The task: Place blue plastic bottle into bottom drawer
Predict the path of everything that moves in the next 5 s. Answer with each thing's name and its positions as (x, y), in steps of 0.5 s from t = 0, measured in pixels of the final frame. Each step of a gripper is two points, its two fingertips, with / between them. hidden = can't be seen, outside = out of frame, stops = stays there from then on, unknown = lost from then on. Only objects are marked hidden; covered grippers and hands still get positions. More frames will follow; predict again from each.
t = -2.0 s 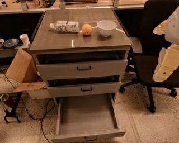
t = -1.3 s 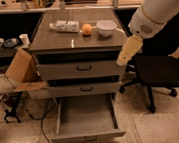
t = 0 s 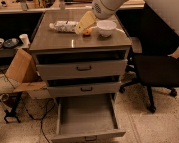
robot gripper with yellow fingers: (77, 32)/(77, 29) (76, 32)/(76, 29) (67, 30)/(67, 26) (56, 26)/(57, 23) (49, 24)/(51, 22) (49, 25)/(50, 23) (47, 26)/(49, 23) (47, 28)/(49, 24) (50, 29)/(53, 23) (53, 29)/(56, 22) (54, 29)/(57, 22)

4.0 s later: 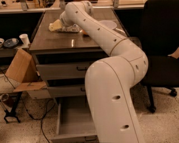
clear plastic bottle with blue label: (65, 27) (65, 27) (65, 27) (64, 28) (61, 26) (59, 22) (60, 19) (62, 16) (68, 20) (75, 26) (82, 40)
robot gripper with yellow fingers: (50, 29)/(53, 23) (53, 29)/(56, 22) (54, 29)/(57, 22) (55, 29)/(57, 23) (53, 26)/(55, 20) (51, 21)/(53, 15) (51, 17)/(54, 12) (53, 14)/(56, 9) (59, 18)/(61, 13) (66, 24)/(68, 18) (74, 39)/(75, 32)

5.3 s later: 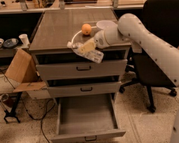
clear plastic bottle with blue label: (86, 52) (89, 58) (88, 59) (92, 68) (96, 79) (97, 91) (91, 98) (82, 104) (79, 107) (78, 109) (78, 111)
robot gripper with yellow fingers: (79, 51)/(80, 45) (83, 58)/(84, 52) (83, 59)/(83, 53) (86, 67)/(87, 61) (91, 79)/(91, 73) (93, 90)/(93, 84) (87, 97)/(88, 92) (79, 103)/(80, 98) (76, 106)/(77, 101) (74, 107)/(75, 103) (74, 109)/(75, 105)

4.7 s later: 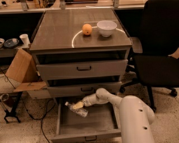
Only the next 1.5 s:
clear plastic bottle with blue label: (77, 109) (78, 111) (80, 113) (81, 115)
robot gripper with yellow fingers: (73, 108)/(74, 104) (74, 110)/(75, 106) (75, 111)/(76, 107) (76, 113)/(77, 109)

